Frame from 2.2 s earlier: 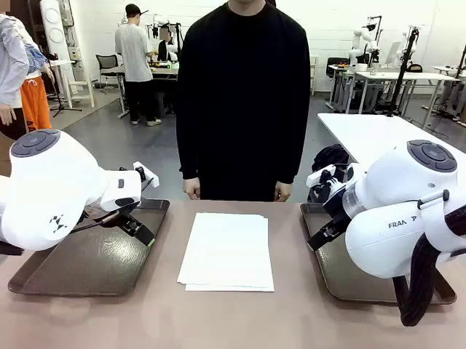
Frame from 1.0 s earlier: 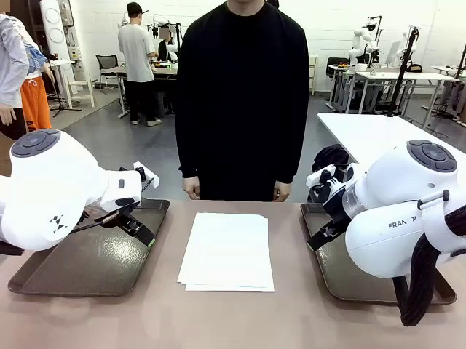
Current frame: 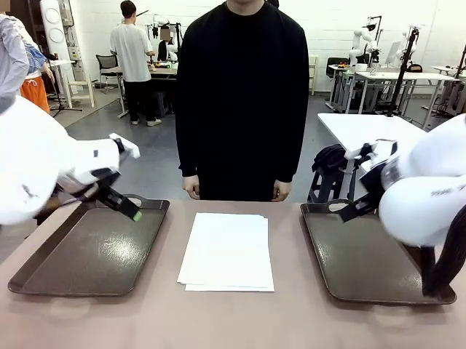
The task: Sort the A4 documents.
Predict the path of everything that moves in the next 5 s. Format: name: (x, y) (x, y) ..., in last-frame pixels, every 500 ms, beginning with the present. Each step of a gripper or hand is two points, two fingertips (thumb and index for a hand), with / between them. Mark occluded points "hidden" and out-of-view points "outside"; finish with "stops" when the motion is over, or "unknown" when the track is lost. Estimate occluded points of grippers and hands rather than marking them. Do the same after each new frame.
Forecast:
white A4 sheet: (226, 249) (226, 249) (226, 249) (226, 249) (226, 249) (226, 249) (226, 249) (226, 248) (225, 246) (227, 223) (228, 199)
hand on the left: (198, 194)/(197, 199) (197, 194)/(197, 199) (197, 194)/(196, 199) (197, 194)/(196, 199) (200, 200)/(196, 204) (204, 205)/(195, 209) (208, 211)/(195, 214) (205, 213)/(192, 216) (203, 214)/(189, 217) (203, 200)/(195, 203) (202, 185)/(201, 190)
hand on the right: (274, 197)/(274, 201) (274, 197)/(274, 201) (274, 197)/(274, 201) (274, 198)/(275, 201) (273, 199)/(275, 202) (273, 199)/(276, 202) (272, 200)/(277, 202) (274, 198)/(276, 201) (275, 197)/(275, 201) (266, 190)/(268, 193) (256, 182)/(261, 185)
robot's left gripper: (138, 218)/(113, 204) (86, 189)/(69, 174) (66, 194)/(47, 181) (68, 192)/(49, 180) (69, 193)/(50, 181) (73, 194)/(56, 181) stops
robot's right gripper: (367, 209)/(339, 221) (417, 171)/(390, 181) (435, 176)/(413, 186) (433, 182)/(413, 192) (432, 186)/(412, 196) (431, 189)/(411, 199) stops

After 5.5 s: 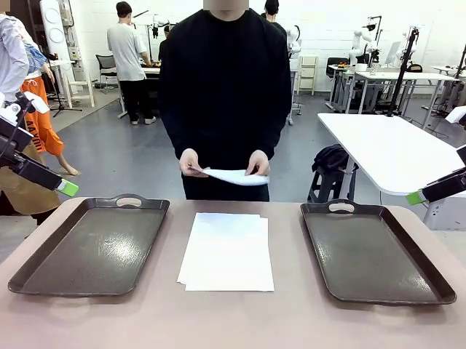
white A4 sheet: (230, 176) (224, 164) (230, 162) (233, 164) (230, 163) (230, 164) (235, 170) (238, 172) (242, 170) (246, 170) (246, 170)
hand on the left: (202, 171)/(208, 176) (202, 160)/(210, 166) (206, 157)/(215, 163) (211, 158)/(220, 162) (213, 159)/(223, 159) (203, 162)/(206, 165) (164, 176)/(145, 186) (149, 178)/(125, 192) (151, 179)/(126, 192) stops
hand on the right: (246, 174)/(254, 177) (250, 162)/(249, 168) (250, 160)/(252, 166) (251, 162)/(254, 166) (254, 162)/(253, 166) (254, 163)/(253, 167) (254, 166)/(259, 169) (255, 167)/(261, 169) (260, 165)/(266, 168) (265, 166)/(270, 168) (267, 165)/(272, 168)
robot's left gripper: (74, 192)/(58, 180) (74, 192)/(58, 180) (74, 192)/(58, 180) (74, 192)/(58, 180) (74, 192)/(58, 180) (74, 192)/(58, 180) (74, 192)/(58, 180) (74, 192)/(58, 180) (74, 192)/(58, 180) (90, 178)/(72, 174) (142, 168)/(122, 177)

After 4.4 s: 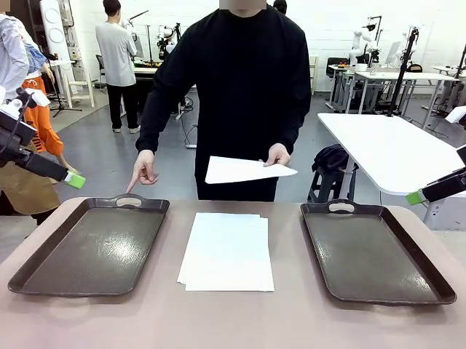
white A4 sheet: (245, 169) (246, 170) (244, 171) (242, 171) (237, 170) (237, 169) (237, 172) (236, 176) (235, 180) (224, 184) (216, 187)
hand on the right: (264, 166)/(269, 168) (266, 165)/(272, 168) (265, 165)/(272, 168) (262, 165)/(270, 168) (260, 163)/(268, 167) (259, 163)/(268, 167) (259, 162)/(268, 166) (259, 162)/(268, 165) (259, 161)/(268, 164) (264, 180)/(272, 183) (270, 196)/(276, 198)
robot's left gripper: (83, 183)/(66, 176) (130, 167)/(110, 175) (178, 167)/(159, 183) (200, 162)/(184, 182) (214, 157)/(201, 181) (220, 162)/(211, 184) (219, 166)/(215, 177) (218, 172)/(218, 172) stops

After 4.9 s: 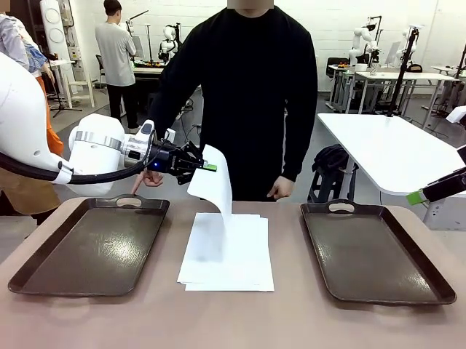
white A4 sheet: (216, 187) (219, 187) (220, 189) (196, 205) (148, 220) (117, 220) (103, 221) (106, 227) (108, 233) stops
robot's left gripper: (216, 169)/(216, 170) (216, 169)/(216, 170) (216, 169)/(216, 170) (192, 184)/(192, 184) (147, 201)/(147, 201) (111, 199)/(111, 200) (102, 200)/(102, 200) (95, 207)/(95, 208) (98, 216)/(98, 216) (97, 218)/(97, 218) (102, 218)/(91, 222)

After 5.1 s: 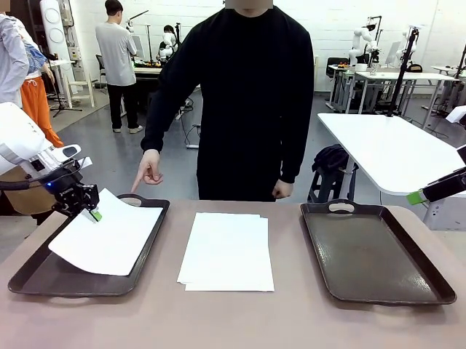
hand on the left: (157, 180)/(132, 192) (172, 175)/(156, 183) (192, 185)/(187, 186) (192, 191)/(187, 192) (194, 191)/(189, 192) (196, 191)/(191, 193) stops
robot's left gripper: (102, 218)/(89, 223) (101, 213)/(75, 223) (99, 212)/(72, 222) (100, 211)/(73, 223) (100, 211)/(73, 223) (100, 211)/(73, 223) (137, 196)/(111, 198) (126, 168)/(105, 160) (102, 182)/(88, 171) stops

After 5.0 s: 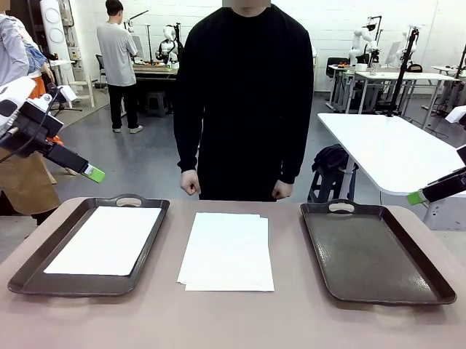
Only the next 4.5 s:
white A4 sheet: (224, 248) (223, 248) (219, 246) (216, 227) (219, 186) (219, 172) (221, 171) (228, 170) (225, 169) (224, 168)
hand on the left: (199, 193)/(192, 194) (203, 197)/(192, 200) (207, 213)/(187, 214) (200, 195)/(190, 197) (198, 167)/(205, 169) (202, 161)/(204, 164) (208, 158)/(206, 163) (213, 158)/(216, 161) (204, 161)/(202, 167) (197, 164)/(191, 171)
hand on the right: (273, 195)/(277, 198) (263, 190)/(267, 193) (252, 186)/(258, 189) (249, 184)/(256, 186) (237, 172)/(245, 174) (242, 167)/(249, 169) (249, 166)/(254, 168) (253, 166)/(259, 168) (250, 165)/(257, 167) (248, 165)/(255, 167)

